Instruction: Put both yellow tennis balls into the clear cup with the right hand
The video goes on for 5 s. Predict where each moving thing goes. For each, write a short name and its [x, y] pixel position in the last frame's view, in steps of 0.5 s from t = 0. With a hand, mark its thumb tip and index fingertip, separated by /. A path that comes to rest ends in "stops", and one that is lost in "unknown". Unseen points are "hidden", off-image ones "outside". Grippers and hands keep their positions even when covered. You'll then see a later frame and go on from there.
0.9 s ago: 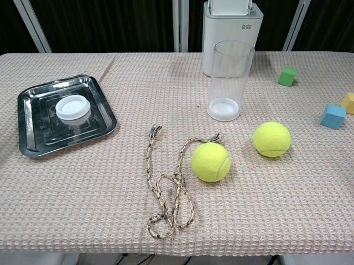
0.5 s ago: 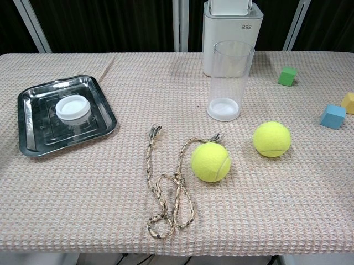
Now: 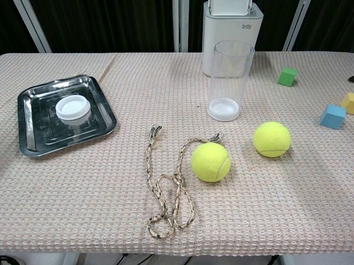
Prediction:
yellow tennis ball: [272, 139] [272, 139] [273, 137] [275, 128] [281, 23] [249, 25] [232, 79] [225, 100] stops
yellow tennis ball: [211, 162] [211, 162] [211, 162] [211, 162] [211, 162] [211, 162] [211, 162] [211, 162] [211, 162] [211, 162] [213, 150]
right robot hand: [353, 141]/[348, 79] [308, 159]/[270, 104] [287, 156]/[253, 109] [281, 146]/[258, 116] [282, 45]/[264, 6] [251, 46]/[233, 13] [245, 54]/[234, 4] [248, 104]/[217, 40] [251, 161]/[199, 98] [239, 178]/[195, 128] [226, 165]/[196, 134]

